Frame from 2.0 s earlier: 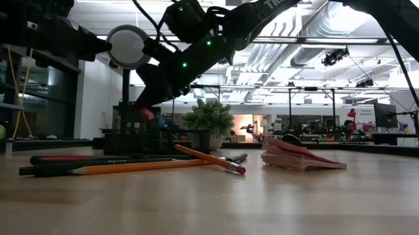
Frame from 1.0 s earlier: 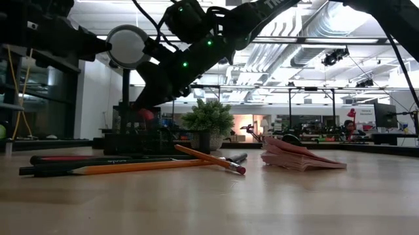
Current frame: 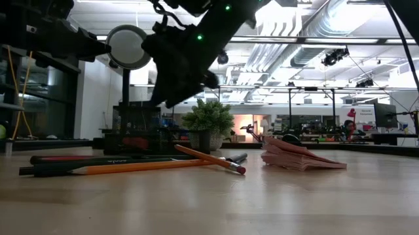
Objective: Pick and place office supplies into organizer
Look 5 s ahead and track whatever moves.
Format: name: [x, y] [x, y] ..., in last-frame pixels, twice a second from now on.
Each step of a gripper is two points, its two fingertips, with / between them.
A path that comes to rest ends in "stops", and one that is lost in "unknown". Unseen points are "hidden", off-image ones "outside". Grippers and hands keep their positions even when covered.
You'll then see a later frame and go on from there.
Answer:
orange pencil: [210, 159] [210, 159] [210, 159] [212, 160] [215, 160] [229, 152] [213, 119] [167, 69] [163, 71] [158, 69] [150, 75]
black marker: [236, 159] [236, 159] [236, 159] [236, 159] [236, 159] [246, 159] stops
robot's left gripper: [110, 39]/[105, 37] [109, 40]/[104, 38] [109, 42]/[104, 40] [109, 42]/[104, 40] [109, 41]/[104, 39] [109, 42]/[104, 39] [109, 42]/[104, 40] [106, 49]/[100, 47] [102, 55]/[96, 54] stops
robot's right gripper: [153, 106]/[166, 108] [167, 120]/[185, 124] [168, 137]/[187, 140] [174, 147]/[192, 147] [178, 155]/[195, 154] [185, 156]/[188, 156] [166, 111]/[167, 111] [136, 44]/[137, 44] [153, 41]/[154, 41] [152, 35]/[152, 35] [139, 43]/[140, 44]

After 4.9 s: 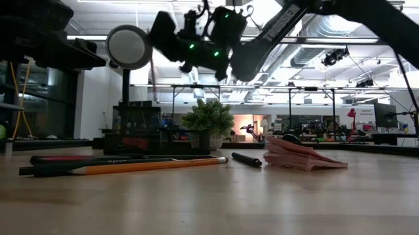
orange pencil: [153, 73] [138, 85] [122, 112] stops
robot's left gripper: [103, 54]/[97, 52] [100, 61]/[94, 60] [100, 61]/[94, 60] [91, 56]/[82, 54] [85, 69]/[76, 65] [89, 70]/[81, 67] [94, 73]/[87, 71] [99, 77]/[94, 75] [101, 76]/[97, 74] stops
robot's right gripper: [146, 38]/[146, 39] [127, 51]/[129, 53] [122, 56]/[127, 61] [109, 25]/[110, 32] [128, 42]/[125, 51] [210, 121]/[210, 122] [225, 115]/[225, 115] [229, 124]/[229, 124] [223, 111]/[221, 111] [219, 131]/[212, 131] [220, 128]/[212, 126]

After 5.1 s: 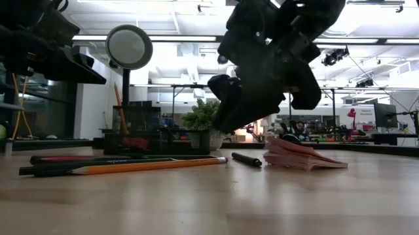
orange pencil: [148, 166] [148, 166] [148, 166] [149, 165] [151, 165] [156, 164] [158, 164] [158, 164] [158, 164] [158, 164] [161, 146]
robot's right gripper: [221, 129]/[212, 128] [219, 154]/[211, 152] [225, 160]/[217, 158] [228, 180]/[221, 180] [226, 175]/[226, 175] [217, 133]/[217, 133] [225, 133]/[225, 133] [238, 157]/[232, 157] [242, 171]/[238, 171] [242, 171]/[241, 171] [228, 137]/[228, 137]

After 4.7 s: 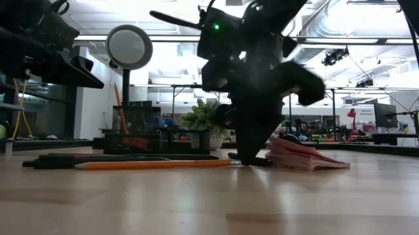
orange pencil: [158, 164] [163, 134] [168, 104] [174, 74] [175, 76] [168, 79] [162, 87] [157, 99] [153, 110] [152, 116] [152, 116]
robot's left gripper: [100, 77]/[96, 76] [99, 79]/[94, 78] [99, 80]/[94, 79] [98, 82]/[93, 81] stops
robot's right gripper: [243, 164]/[243, 164] [224, 123]/[224, 123] [216, 88]/[216, 88] [214, 70]/[214, 70] [206, 68]/[206, 68] [192, 63]/[192, 63] [189, 68]/[189, 68] [179, 78]/[179, 78] [182, 81]/[174, 74] [189, 61]/[181, 51] [215, 69]/[213, 68]

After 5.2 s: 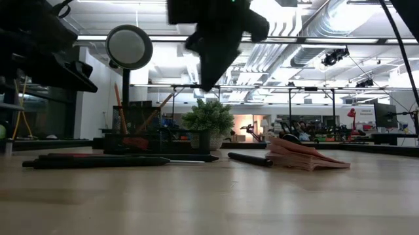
black pen with red clip: [129, 158] [129, 158] [129, 158] [129, 158] [129, 158] [129, 158] [140, 158] [148, 157] stops
robot's left gripper: [94, 80]/[88, 78] [87, 10]/[76, 5] outside outside outside outside outside outside [81, 24]/[69, 18] [115, 51]/[108, 46] [63, 89]/[52, 83]
robot's right gripper: [202, 94]/[201, 94] [96, 59]/[96, 59] [81, 35]/[81, 35] [1, 80]/[2, 80] outside outside [120, 147]/[120, 147] [179, 84]/[179, 84] [217, 39]/[217, 39] [252, 95]/[252, 95] [235, 111]/[235, 111]

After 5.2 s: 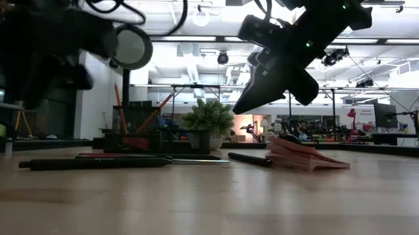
robot's left gripper: [21, 91]/[8, 82] outside outside outside outside [54, 97]/[54, 97] [125, 30]/[125, 30] [21, 40]/[21, 40] outside outside outside
robot's right gripper: [234, 112]/[234, 111] [236, 114]/[236, 114] [236, 115]/[236, 115] [236, 115]/[236, 115] [236, 115]/[236, 115] [245, 122]/[245, 122] [265, 116]/[265, 116] [282, 130]/[282, 130] [274, 128]/[274, 128] [270, 126]/[270, 126] [268, 125]/[268, 124]

